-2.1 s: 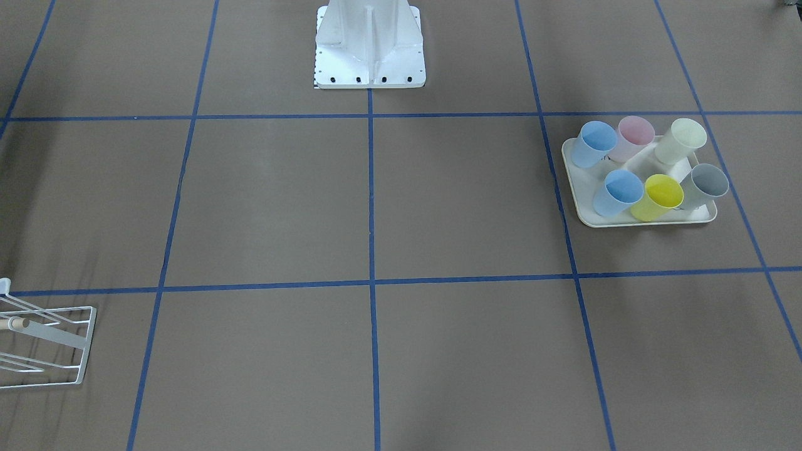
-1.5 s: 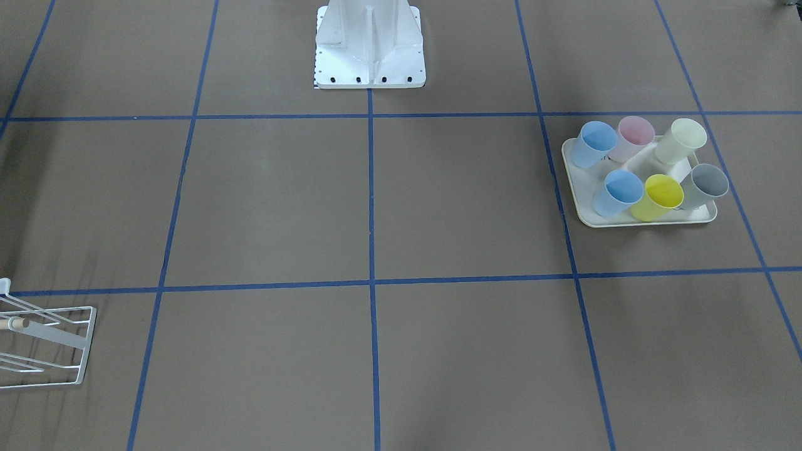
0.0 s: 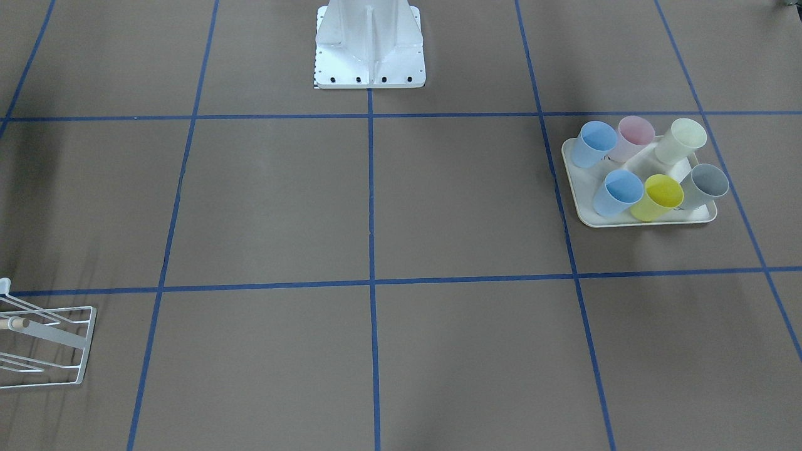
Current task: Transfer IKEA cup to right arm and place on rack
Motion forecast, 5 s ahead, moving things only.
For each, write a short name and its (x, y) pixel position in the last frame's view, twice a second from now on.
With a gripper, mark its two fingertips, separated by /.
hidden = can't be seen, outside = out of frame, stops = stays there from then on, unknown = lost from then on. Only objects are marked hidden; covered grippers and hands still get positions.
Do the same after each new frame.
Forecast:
cream-white plastic cup: (679, 142) (679, 142) (679, 142) (679, 142) (679, 142) (679, 142) (679, 141) (677, 139) (676, 137) (692, 128) (711, 119)
robot's left gripper: outside outside outside (791, 142)/(754, 144) (743, 123)/(710, 125) (724, 122)/(695, 123) (712, 125)/(689, 125) (702, 131)/(681, 131) (695, 135)/(685, 135) (701, 114)/(700, 114) (722, 102)/(721, 102)

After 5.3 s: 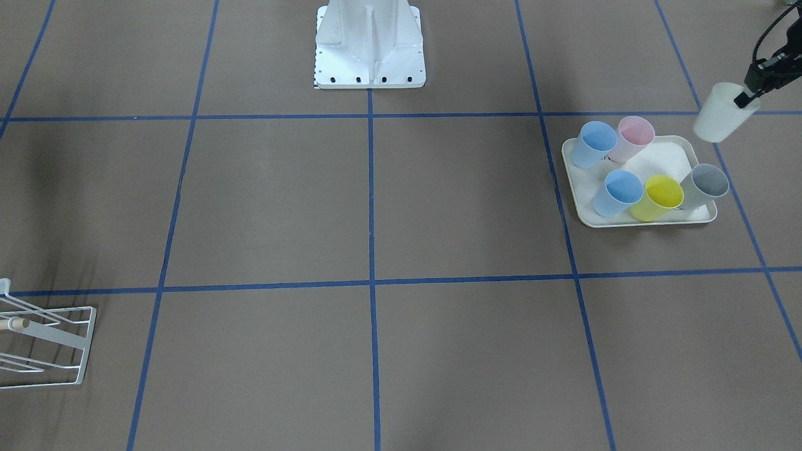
cream-white plastic cup: (723, 113) (681, 150) (640, 186) (563, 219) (469, 224) (411, 189) (365, 165) (346, 160) (349, 157) (335, 146) (325, 139)
robot's left gripper: (742, 108)/(741, 108) (746, 142)/(745, 142) (664, 180)/(663, 180) (550, 216)/(549, 217) (480, 225)/(480, 226) (411, 191)/(411, 190) (362, 161)/(362, 160) (354, 159)/(354, 158) (355, 157)/(355, 157) (344, 150)/(344, 149) (323, 134)/(323, 133)
robot's right gripper: outside outside outside (50, 221)/outside (147, 214)/(106, 228) (215, 178)/(193, 199) (256, 150)/(247, 172) (297, 139)/(288, 159) (303, 141)/(293, 159) stops

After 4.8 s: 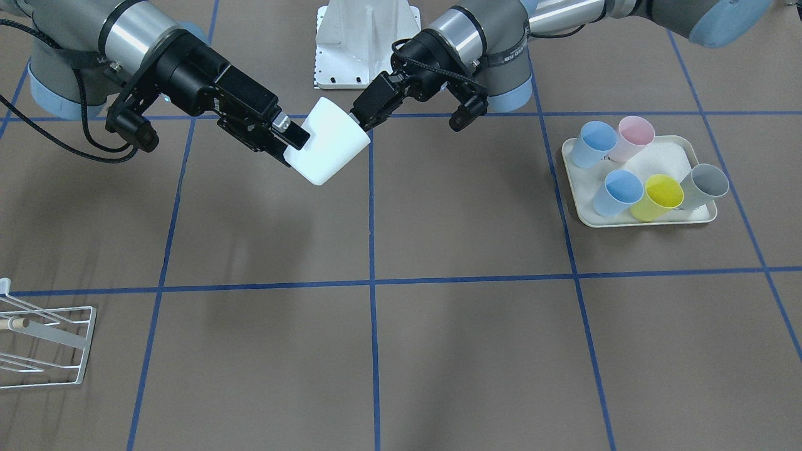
cream-white plastic cup: (327, 140) (322, 138) (317, 136) (255, 164) (130, 223) (5, 283) hidden hidden hidden hidden hidden
robot's left gripper: (334, 141)/(334, 141) (318, 132)/(318, 131) (321, 139)/(320, 136) (336, 144)/(333, 126) (354, 162)/(348, 142) (401, 204)/(379, 189) (502, 220)/(466, 220) (580, 207)/(532, 214) (594, 203)/(546, 211) stops
robot's right gripper: (305, 142)/(295, 160) (308, 143)/(297, 160) (313, 147)/(305, 160) (285, 158)/(279, 172) (135, 222)/(135, 233) outside outside outside outside outside outside

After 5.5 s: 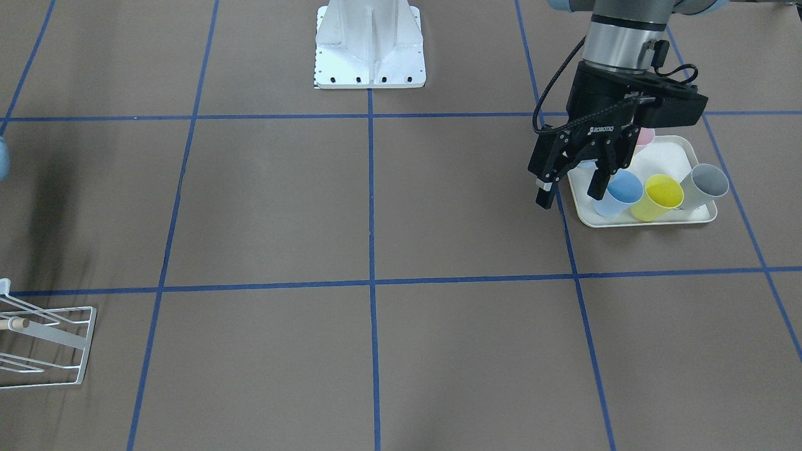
grey plastic cup: (703, 187) (703, 187) (703, 187) (703, 187) (703, 187) (703, 187) (703, 187) (703, 187) (701, 183) (699, 179) (721, 184)
robot's left gripper: (593, 199)/(545, 207) (615, 197)/(567, 205) (684, 184)/(632, 191) (712, 154)/(664, 159) (752, 144)/(707, 146) (776, 173)/(734, 175) (767, 191)/(730, 195) (751, 187)/(715, 189) (734, 185)/(700, 187) (713, 181)/(710, 181) (748, 170)/(747, 170)
robot's right gripper: outside outside outside (37, 230)/outside (162, 205)/(121, 215) (202, 196)/(161, 207) (203, 192)/(163, 205) stops

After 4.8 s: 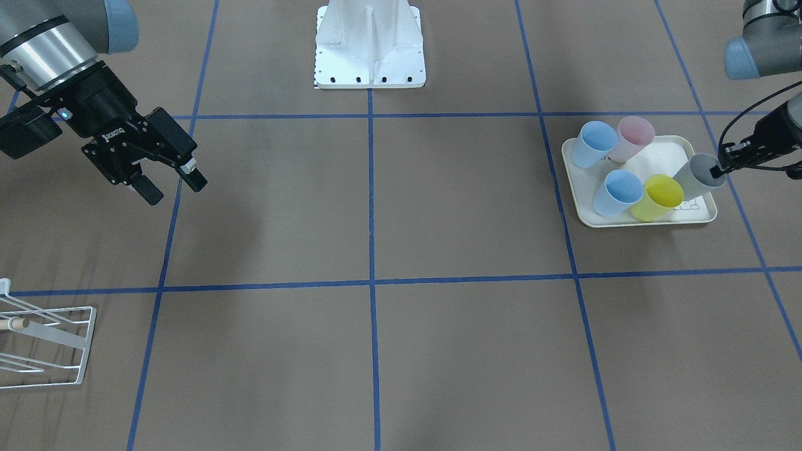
grey plastic cup: (698, 177) (748, 193) (791, 210) (657, 219) (557, 220) (518, 204) (480, 188) (440, 170) (397, 147) (386, 138) (386, 132)
robot's left gripper: (719, 173)/(718, 173) (795, 172)/(794, 173) outside (666, 227)/(665, 228) (558, 203)/(558, 204) (505, 189)/(505, 189) (488, 183)/(489, 183) (438, 163)/(439, 163) (396, 139)/(396, 139) (386, 130)/(387, 130) (389, 126)/(390, 126)
robot's right gripper: (201, 187)/(161, 200) (204, 183)/(163, 197) (211, 179)/(172, 193) (222, 171)/(194, 185) (269, 153)/(249, 171) (368, 111)/(348, 134) (380, 106)/(362, 129) (382, 111)/(365, 133) (391, 130)/(373, 149) (391, 138)/(373, 156) (389, 142)/(371, 159)

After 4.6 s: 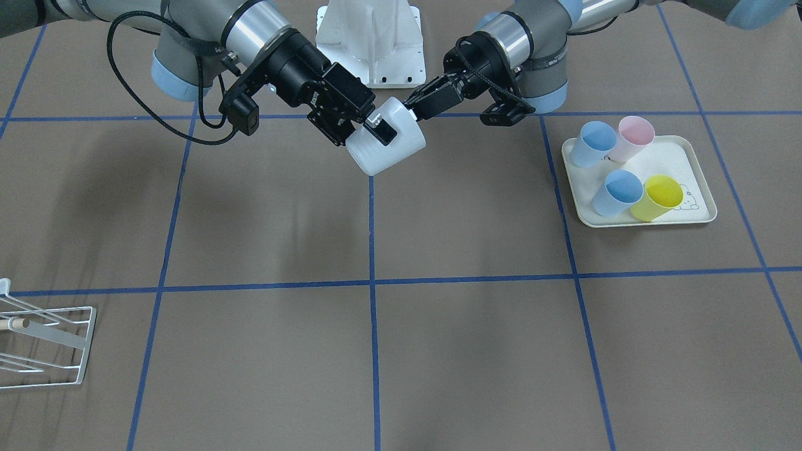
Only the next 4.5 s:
grey plastic cup: (385, 137) (387, 131) (386, 134) (369, 147) (286, 196) (181, 259) (56, 336) hidden hidden hidden
robot's left gripper: (387, 130)/(387, 130) (389, 125)/(389, 125) (386, 129)/(391, 129) (391, 126)/(407, 121) (400, 135)/(410, 123) (413, 159)/(402, 142) (452, 172)/(420, 161) (514, 175)/(473, 173) (530, 173)/(487, 172) (532, 173)/(490, 172)
robot's right gripper: (391, 139)/(373, 156) (389, 143)/(372, 160) (387, 156)/(376, 164) (368, 168)/(358, 177) (263, 226)/(251, 237) (98, 315)/(69, 317) outside outside outside outside

